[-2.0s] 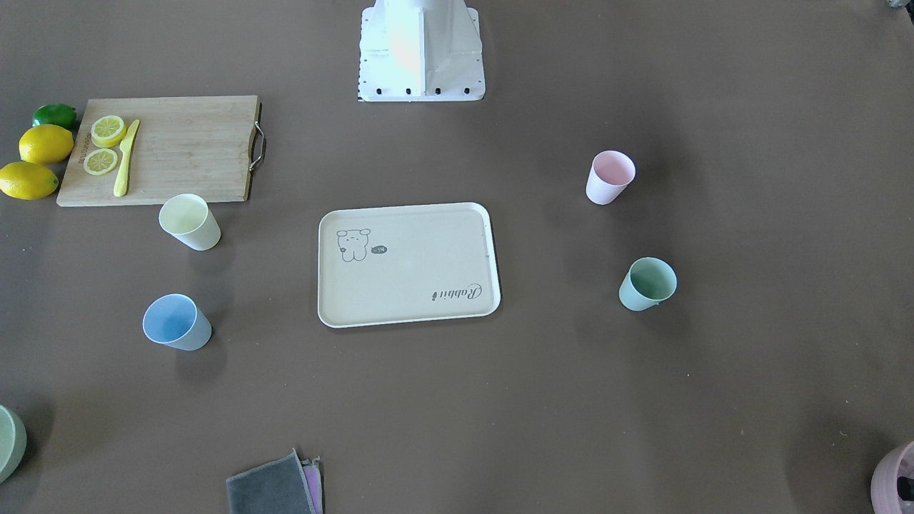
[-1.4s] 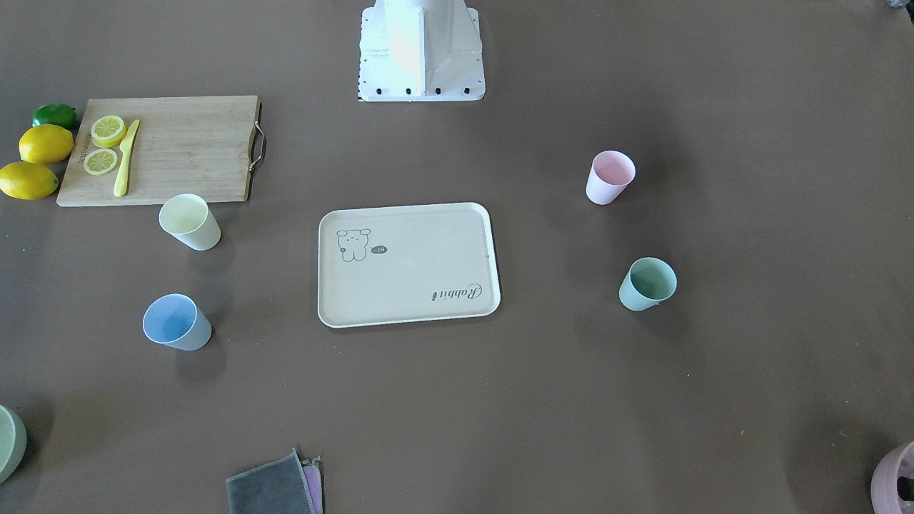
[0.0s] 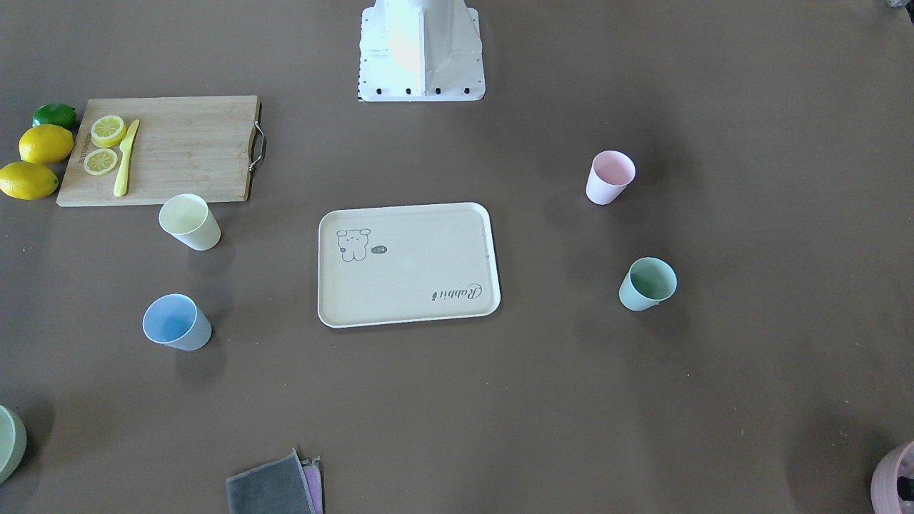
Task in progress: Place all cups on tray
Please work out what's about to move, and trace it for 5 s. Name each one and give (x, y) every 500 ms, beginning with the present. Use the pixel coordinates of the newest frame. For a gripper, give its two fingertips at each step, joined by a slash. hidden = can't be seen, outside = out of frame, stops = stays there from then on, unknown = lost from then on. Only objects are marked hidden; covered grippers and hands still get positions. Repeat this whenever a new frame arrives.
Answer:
pink cup: (610, 177) (610, 177) (610, 177) (610, 177) (610, 177) (610, 177) (610, 177) (610, 177) (608, 178) (603, 181) (589, 188)
robot's left gripper: outside outside outside outside/(906, 223) (840, 225)/(792, 218) (743, 199)/(698, 193) (678, 186)/(635, 179) (658, 180)/(618, 173) (647, 181)/(616, 176) (632, 188)/(617, 185) (626, 191)/(625, 191)
robot's right gripper: outside outside outside outside (32, 237)/outside (117, 230)/(62, 240) (153, 232)/(99, 240) (166, 234)/(113, 241) (173, 236)/(120, 241) (176, 230)/(125, 234) (182, 220)/(131, 226)

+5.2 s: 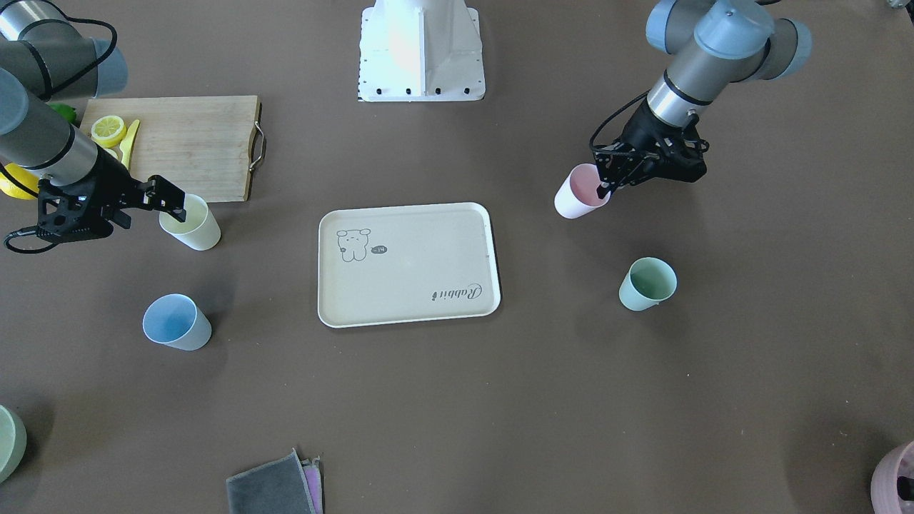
pink cup: (581, 191) (524, 195) (488, 202) (461, 209) (460, 214) stops
pale yellow cup: (190, 223) (190, 223) (197, 217) (208, 211) (233, 207) (259, 203) (290, 205) (322, 211) (351, 217) stops
robot's left gripper: (607, 197)/(606, 197) (547, 200)/(546, 200) (514, 207)/(512, 207) (483, 214)/(481, 214) (483, 220)/(481, 220) (485, 221)/(471, 221) (516, 214)/(465, 208) (613, 249)/(556, 240) (715, 287)/(653, 276) (753, 297)/(692, 285) (750, 300)/(692, 289)
robot's right gripper: (184, 218)/(134, 225) (193, 218)/(154, 223) (182, 221)/(175, 222) (188, 213)/(186, 213) (200, 207)/(199, 207) (239, 207)/(237, 207) (285, 209)/(283, 209) (320, 222)/(319, 223) (336, 220)/(334, 220) (337, 220)/(335, 220) (337, 225)/(324, 227)

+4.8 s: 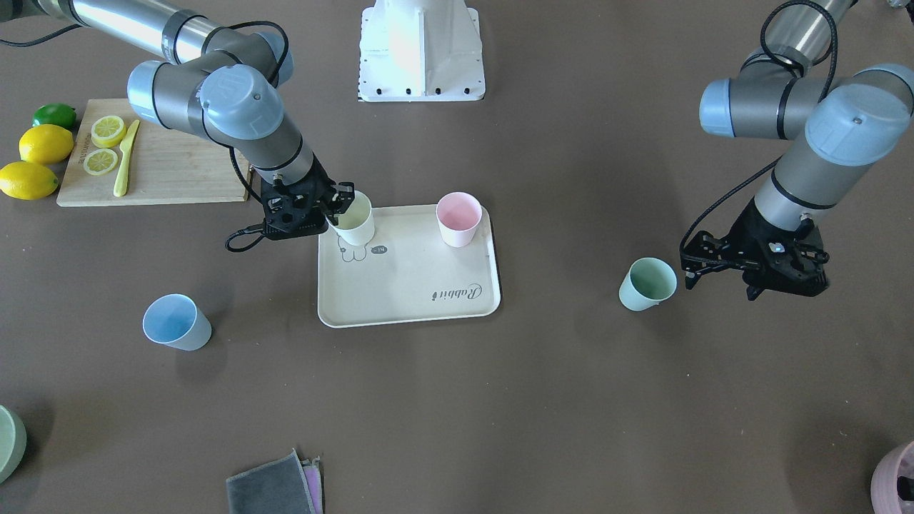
green cup: (648, 284) (646, 284) (643, 283) (640, 283) (627, 287) (571, 284) (505, 278) (483, 274) (461, 270) (455, 272) (463, 278)
robot's left gripper: (756, 299)/(696, 287) (718, 297)/(664, 287) (695, 293)/(656, 286) (666, 291)/(664, 291) (618, 299)/(616, 299) (540, 284)/(538, 284) (523, 276)/(522, 276) (500, 261)/(498, 261) (472, 263)/(470, 263) (482, 279)/(481, 279) (496, 281)/(471, 281)
robot's right gripper: (335, 223)/(331, 223) (343, 222)/(309, 227) (334, 219)/(282, 226) (282, 238)/(229, 244) (188, 261)/(128, 268) (141, 293)/(80, 301) (161, 307)/(102, 314) (170, 314)/(111, 321) (168, 316)/(110, 322) (170, 315)/(112, 322) (182, 311)/(127, 317)

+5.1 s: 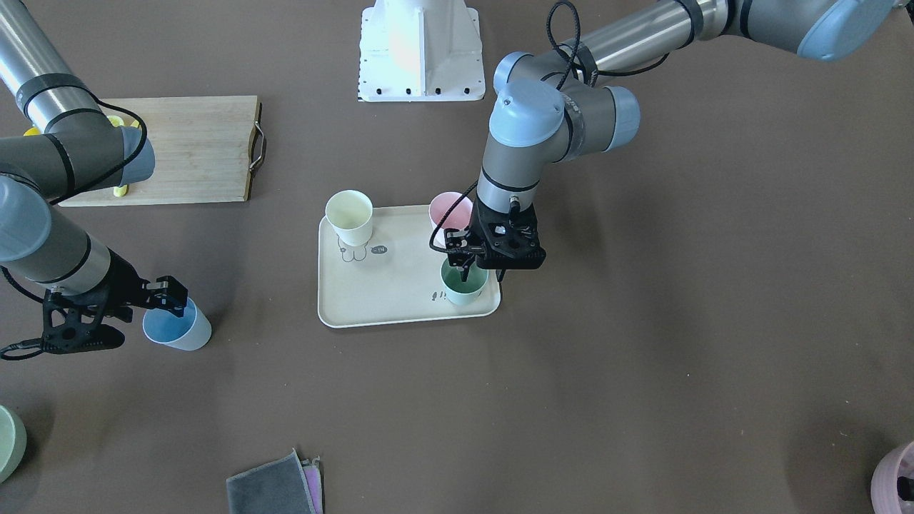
blue cup: (177, 323) (191, 316) (240, 307) (293, 298) (333, 291) (347, 291) stops
robot's left gripper: (500, 280)/(467, 280) (518, 283)/(464, 283) (534, 293)/(478, 292) (612, 309)/(554, 302) (669, 310)/(610, 300) (692, 314)/(631, 304) (757, 310)/(690, 296) (865, 291)/(792, 278) outside/(870, 240) outside outside
robot's right gripper: (184, 311)/(131, 316) (180, 317)/(168, 318) (184, 325)/(182, 325) (271, 311)/(269, 311) (332, 287)/(330, 287) (344, 287)/(328, 289) (336, 293)/(283, 297) (205, 285)/(143, 293) (92, 301)/(28, 305) outside outside

